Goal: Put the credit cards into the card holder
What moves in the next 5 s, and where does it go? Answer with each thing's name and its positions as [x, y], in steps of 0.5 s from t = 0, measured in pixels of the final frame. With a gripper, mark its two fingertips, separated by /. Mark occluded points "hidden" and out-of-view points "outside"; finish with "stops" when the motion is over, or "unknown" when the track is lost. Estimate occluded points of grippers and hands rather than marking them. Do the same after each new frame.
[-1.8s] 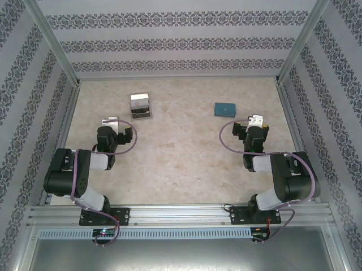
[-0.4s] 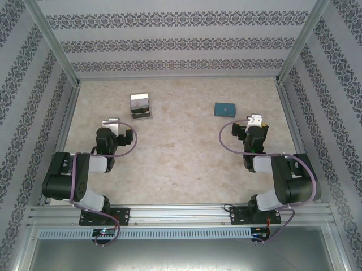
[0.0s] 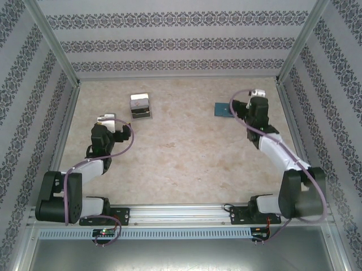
teal card holder wallet: [225, 110] [225, 110] [225, 110] [209, 125] [192, 140] [183, 150] stops
robot's left gripper: [106, 122]/[126, 123] [98, 120]/[117, 114] [112, 121]/[128, 114] [118, 122]/[133, 117] [118, 124]/[134, 119] [143, 130]/[155, 127] [168, 146]/[176, 144] [172, 152]/[179, 150] [177, 153]/[179, 152] stops
robot's right gripper: [234, 102]/[254, 106] [209, 102]/[220, 107] [216, 98]/[226, 103] [213, 106]/[222, 110] [186, 131]/[195, 129] [192, 138]/[197, 138] [190, 154]/[194, 154] [191, 153]/[194, 154] [191, 153]/[195, 154] [187, 148]/[193, 150] [180, 147]/[189, 149]

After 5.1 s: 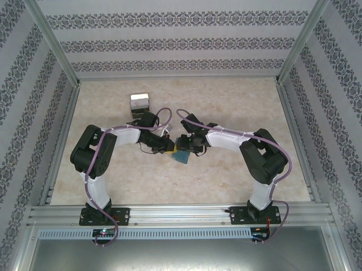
clear stand with cards: [140, 106] [140, 106] [140, 106] [140, 106] [140, 106] [140, 106] [140, 106] [140, 106] [140, 106] [141, 106] [148, 108]
black credit card: [140, 111] [140, 111] [140, 111] [140, 111] [140, 111] [140, 111] [140, 111] [140, 111] [140, 111] [141, 111] [147, 113]
robot's left gripper: [176, 151]/[176, 151] [176, 152]/[177, 152] [176, 152]/[176, 152] [175, 154]/[175, 154] [172, 155]/[173, 155] [171, 156]/[172, 156] [171, 156]/[172, 156] [160, 147]/[171, 145] [124, 112]/[138, 102] [127, 102]/[137, 90] [140, 100]/[148, 89]
robot's right gripper: [180, 148]/[188, 150] [184, 150]/[186, 150] [194, 155]/[195, 155] [200, 157]/[204, 157] [201, 159]/[206, 158] [195, 147]/[197, 147] [193, 158]/[195, 158] [189, 151]/[197, 151] [184, 133]/[199, 134] [184, 130]/[200, 132] [187, 129]/[202, 132]

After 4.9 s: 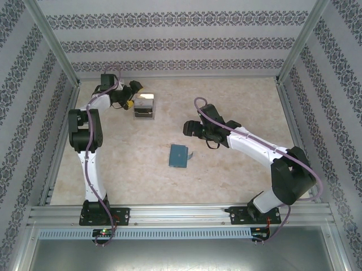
clear stand with cards: [144, 106] [165, 117] [183, 127] [189, 132] [189, 132] [189, 132] [190, 132] [192, 132] [192, 132] stops
black credit card: [144, 111] [162, 121] [179, 129] [185, 133] stops
robot's left gripper: [135, 101]/[143, 89] [165, 106]/[174, 97] [182, 119]/[193, 110] [192, 117]/[204, 110] [145, 119]/[161, 111] [138, 131]/[153, 124] [137, 131]/[152, 124] [136, 130]/[151, 123] [137, 131]/[152, 124] stops
robot's right gripper: [187, 129]/[203, 132] [187, 133]/[198, 135] [193, 137]/[203, 140] [199, 136]/[207, 137] [183, 130]/[191, 129] [182, 130]/[190, 127] [183, 132]/[191, 128] [185, 131]/[192, 126] [186, 130]/[192, 126] [188, 129]/[191, 127] [189, 127]/[191, 126]

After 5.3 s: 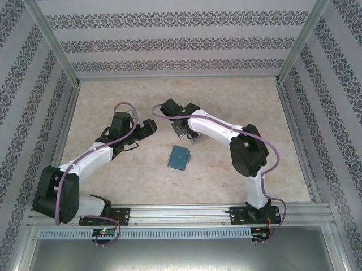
black credit card: [183, 131] [192, 129] [188, 126] [184, 122] [185, 118] [186, 120] [190, 133] [194, 148] [198, 161] stops
robot's left gripper: [140, 133]/[155, 126] [157, 129]/[168, 123] [178, 130]/[183, 124] [182, 124]/[183, 123] [183, 119]/[183, 119] [181, 122]/[183, 117] [158, 138]/[167, 132] [157, 148]/[170, 145] [167, 151]/[186, 155] stops
robot's right gripper: [188, 127]/[188, 126] [195, 125]/[195, 125] [191, 125]/[191, 125] [190, 120]/[190, 120] [189, 118]/[191, 122] [188, 119]/[188, 119] [189, 146]/[189, 146] [198, 157]/[198, 158] [201, 159]/[202, 159] [202, 159]/[202, 159] [204, 158]/[204, 158]

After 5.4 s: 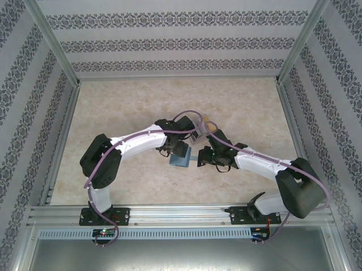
black credit card: [201, 158] [201, 158] [202, 158] [202, 158] [202, 157] [203, 157] [203, 157] [203, 157] [203, 156] [202, 153] [200, 150]
robot's left gripper: [165, 148]/[180, 153] [164, 149]/[181, 154] [163, 149]/[182, 154] [167, 149]/[179, 152] [164, 150]/[167, 150] [174, 144]/[193, 148] [171, 148]/[189, 155] [173, 147]/[185, 152] [172, 148]/[176, 150] [169, 152]/[169, 152] [176, 156]/[176, 156]
robot's right gripper: [205, 158]/[205, 158] [206, 157]/[206, 157] [206, 157]/[206, 157] [206, 157]/[206, 157] [206, 157]/[206, 157] [207, 156]/[207, 156] [207, 156]/[207, 156] [207, 156]/[207, 156] [208, 156]/[208, 156] [210, 153]/[210, 153] [202, 148]/[202, 148]

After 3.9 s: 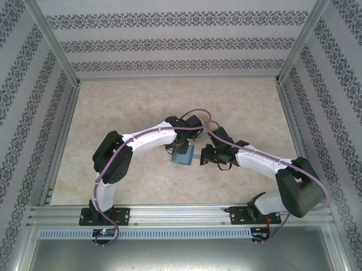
teal card holder wallet: [183, 154] [185, 155] [187, 156] [188, 156] [189, 157] [189, 157] [190, 157] stops
black credit card: [204, 156] [202, 154] [201, 151] [199, 150] [198, 152] [197, 154] [194, 153] [195, 151] [202, 150] [205, 154] [202, 155]
robot's left gripper: [172, 147]/[178, 149] [170, 152]/[170, 152] [175, 157]/[175, 156] [177, 155]/[177, 155] [177, 155]/[177, 155] [178, 156]/[178, 156] [181, 156]/[181, 156] [179, 159]/[179, 159] stops
robot's right gripper: [208, 156]/[208, 156] [210, 154]/[210, 154] [204, 148]/[204, 148] [202, 150]/[202, 150] [201, 154]/[201, 154] [199, 153]/[199, 153] [195, 153]/[195, 153] [196, 148]/[196, 148] [206, 150]/[206, 150] [207, 154]/[207, 154] [203, 154]/[203, 154]

